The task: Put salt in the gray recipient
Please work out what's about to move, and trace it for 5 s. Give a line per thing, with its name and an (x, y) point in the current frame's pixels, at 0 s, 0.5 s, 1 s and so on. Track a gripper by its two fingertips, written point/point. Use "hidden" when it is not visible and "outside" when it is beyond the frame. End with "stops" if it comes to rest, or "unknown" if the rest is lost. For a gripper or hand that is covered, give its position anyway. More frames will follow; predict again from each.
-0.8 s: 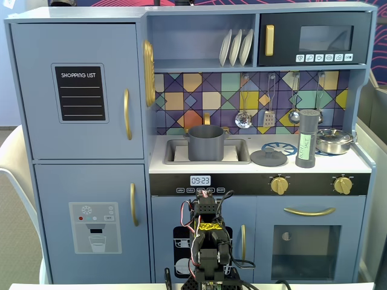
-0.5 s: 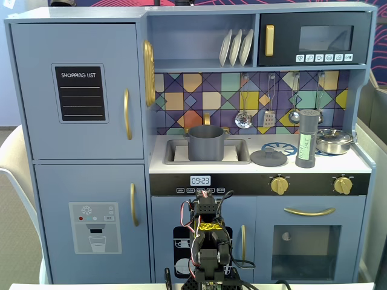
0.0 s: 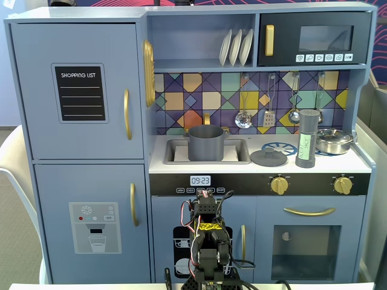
gray salt shaker with green label: (307, 138) (307, 138) (307, 138) (307, 138) (307, 138) (309, 137) (289, 113) (236, 105) (199, 101) (197, 104) (191, 101)
black robot gripper: (207, 196)/(203, 196) (254, 198)/(245, 193) (288, 162)/(266, 156) (309, 142)/(282, 137) (320, 140)/(295, 135) (322, 138)/(302, 134) (297, 119)/(282, 110) (239, 112)/(235, 97) (197, 109)/(204, 94) (192, 110)/(203, 94) (186, 108)/(196, 92)

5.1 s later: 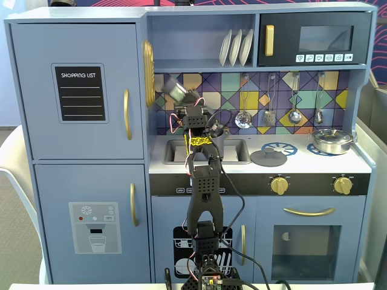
gray salt shaker with green label: (190, 101) (184, 97) (186, 97) (240, 91) (277, 115) (301, 131) (305, 134) (307, 137) stops
black robot gripper: (184, 108)/(195, 92) (180, 105)/(191, 88) (181, 106)/(192, 88) (245, 100)/(238, 82) (287, 119)/(273, 110) (313, 132)/(295, 128) (317, 136)/(298, 132) (318, 139)/(298, 134) (314, 141)/(292, 135) (310, 144)/(286, 135) (229, 195)/(213, 190)

